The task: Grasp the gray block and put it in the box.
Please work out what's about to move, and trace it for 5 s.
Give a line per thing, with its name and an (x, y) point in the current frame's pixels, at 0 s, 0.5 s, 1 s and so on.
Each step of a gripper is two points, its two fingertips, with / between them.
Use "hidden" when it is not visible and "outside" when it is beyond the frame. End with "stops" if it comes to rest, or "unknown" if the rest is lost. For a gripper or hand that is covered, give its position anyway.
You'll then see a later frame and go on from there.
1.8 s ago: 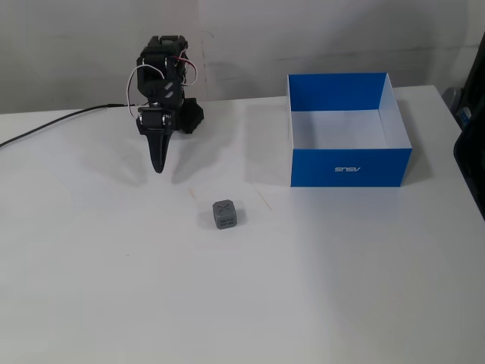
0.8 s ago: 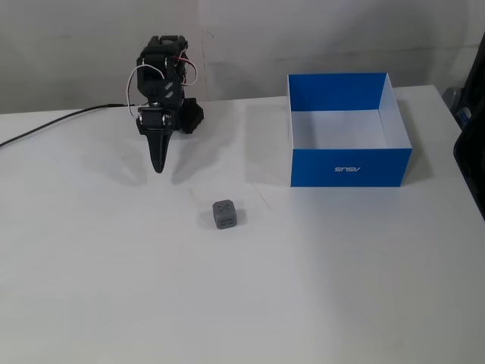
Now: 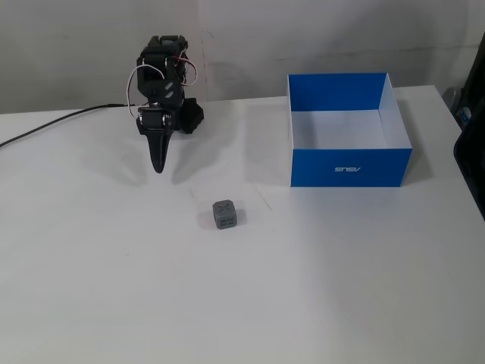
black gripper: (159, 172)/(159, 170) (162, 172)/(162, 170) (168, 169)/(168, 167) (170, 155)/(170, 153) (175, 162)/(175, 160) (186, 182)/(185, 176) (198, 201)/(196, 190) (211, 211)/(207, 195) (218, 219)/(214, 202) (222, 219)/(218, 203) (226, 217)/(222, 202)

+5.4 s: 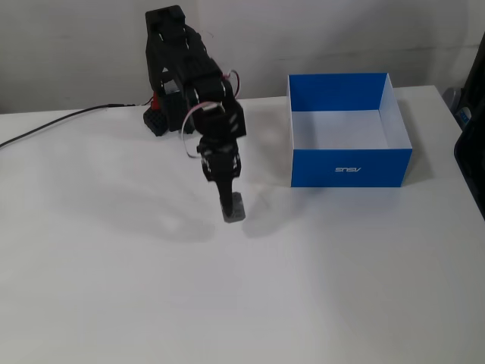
gray block: (233, 207) (292, 142) (327, 102) (334, 94) (325, 114) (316, 133) (307, 153) stops
black gripper: (229, 215)/(225, 201) (295, 149)/(283, 143) (336, 108)/(318, 105) (343, 100)/(324, 96) (300, 121)/(287, 118) (256, 143)/(249, 139) (212, 164)/(211, 161) (178, 158)/(178, 155) (152, 154)/(153, 152) (160, 160)/(161, 158) (168, 169)/(168, 167)

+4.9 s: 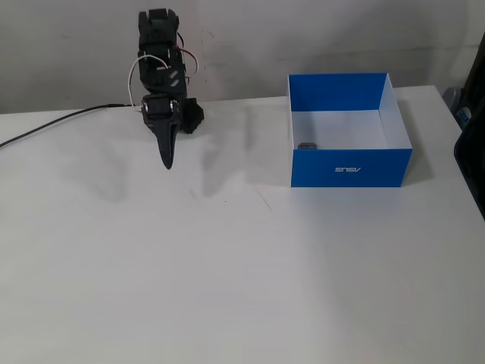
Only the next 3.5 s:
black gripper: (168, 168)/(168, 166) (167, 171)/(167, 168) (161, 171)/(161, 168) (157, 171)/(157, 169) stops

